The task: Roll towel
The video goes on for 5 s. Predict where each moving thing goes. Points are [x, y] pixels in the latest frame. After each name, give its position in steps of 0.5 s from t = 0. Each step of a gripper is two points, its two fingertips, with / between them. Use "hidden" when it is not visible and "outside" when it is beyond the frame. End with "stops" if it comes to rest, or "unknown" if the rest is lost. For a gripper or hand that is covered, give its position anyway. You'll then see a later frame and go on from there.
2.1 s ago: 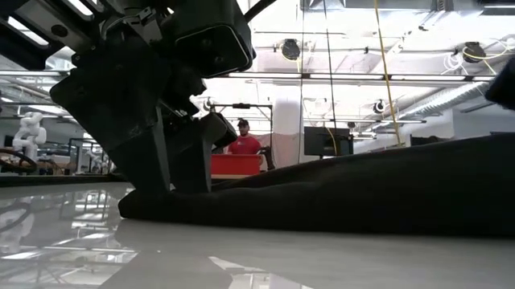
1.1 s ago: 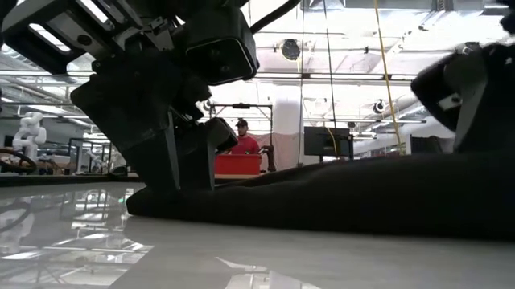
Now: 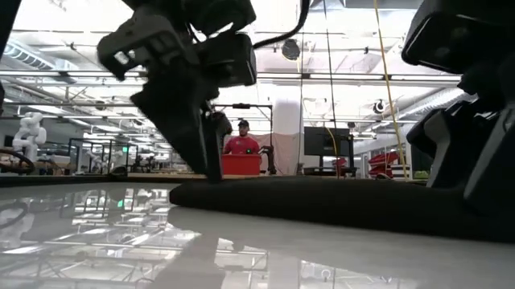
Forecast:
dark rolled towel: [354, 204] [320, 198] [286, 190] [271, 185] stops
left gripper: [206, 175]/[217, 181] [219, 125]/[224, 122] [174, 64]/[212, 43] outside outside outside [156, 55]/[160, 51] [148, 71]/[150, 59] [149, 86]/[151, 69] [160, 92]/[163, 76] [160, 101]/[164, 85]
right gripper: [428, 197]/[470, 207] [354, 193]/[372, 210] [296, 186]/[309, 197] [268, 167]/[284, 181] [266, 114]/[281, 133] [297, 60]/[306, 82] [364, 18]/[362, 38] [405, 9]/[401, 31] [417, 35]/[414, 58] [424, 70]/[418, 92] [420, 80]/[416, 99]

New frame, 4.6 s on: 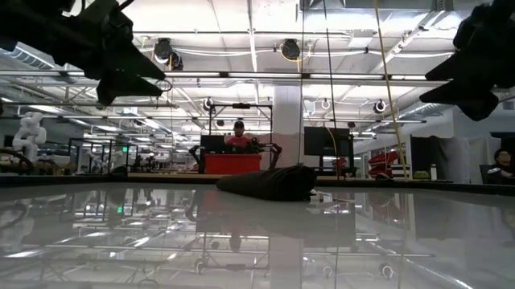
left gripper: [162, 93]/[166, 77] [160, 103]/[163, 87] [158, 112]/[161, 97] [157, 120]/[159, 105] stops
right gripper: [425, 77]/[419, 99] [419, 81]/[415, 99] [413, 85]/[410, 99] [408, 87]/[406, 100] stops

